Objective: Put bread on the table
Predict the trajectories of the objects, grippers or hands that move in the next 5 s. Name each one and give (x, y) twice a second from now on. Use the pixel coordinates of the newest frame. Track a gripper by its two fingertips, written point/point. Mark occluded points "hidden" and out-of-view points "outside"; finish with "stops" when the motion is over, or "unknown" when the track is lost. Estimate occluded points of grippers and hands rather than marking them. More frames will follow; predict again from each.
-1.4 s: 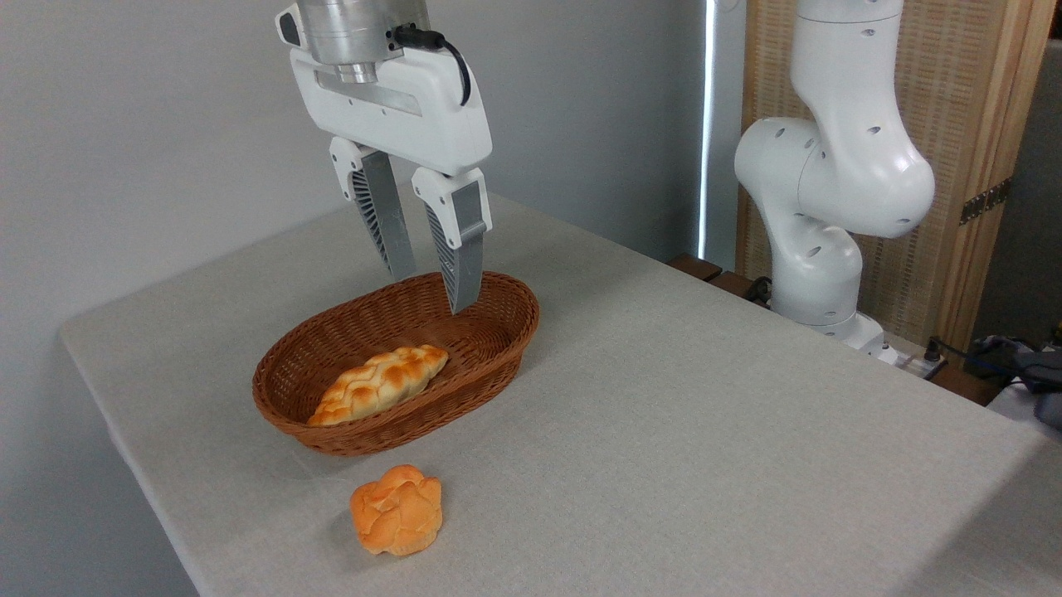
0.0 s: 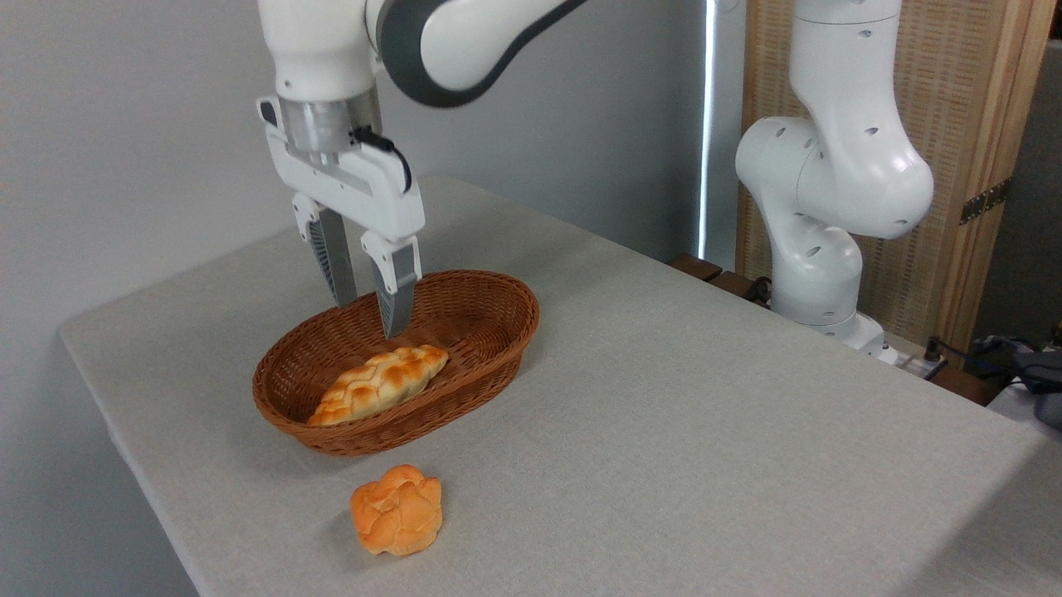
long braided bread: (378, 385) (378, 385) (378, 385) (378, 385) (375, 386) (375, 386) (377, 386) (375, 375) (374, 364) (389, 335) (482, 343)
robot gripper: (345, 305)/(395, 337) (377, 343)/(417, 375) (380, 348)/(418, 380) (388, 360)/(422, 391) (373, 366)/(405, 400) (372, 368)/(402, 400) (375, 373)/(400, 396) (374, 359)/(398, 380) (374, 344)/(395, 363) (389, 314)/(411, 331) (484, 323)/(505, 339)

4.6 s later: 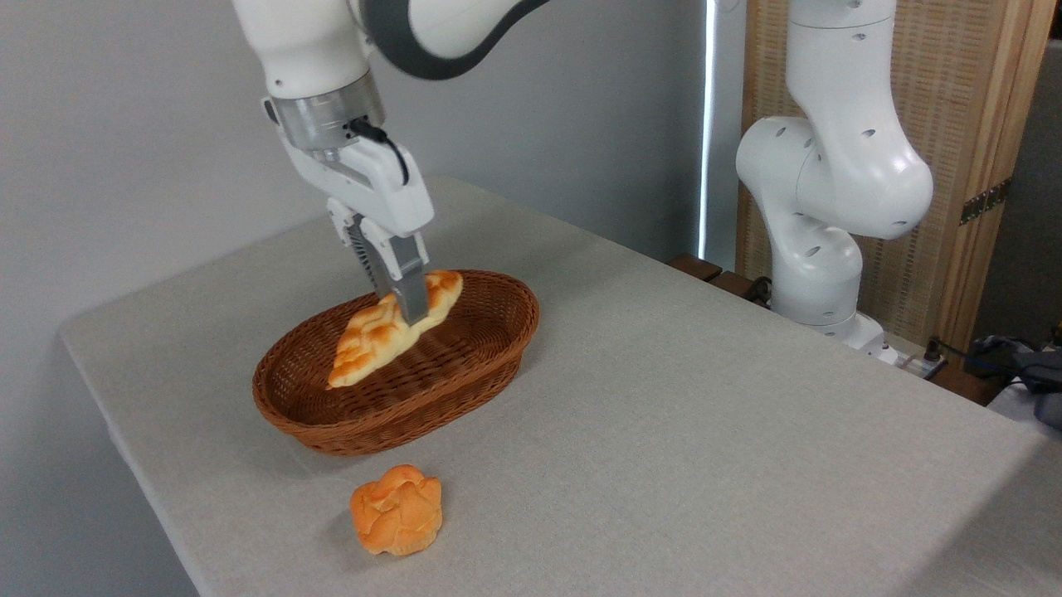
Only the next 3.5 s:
long braided bread: (393, 328) (504, 347) (553, 411) (558, 421) (554, 422) (552, 427) (558, 446) (558, 446)
robot gripper: (393, 307)/(415, 323) (506, 327)/(528, 343) (549, 391)/(573, 410) (554, 405)/(579, 425) (547, 398)/(580, 428) (535, 389)/(576, 428) (490, 351)/(536, 388) (400, 254)/(456, 287)

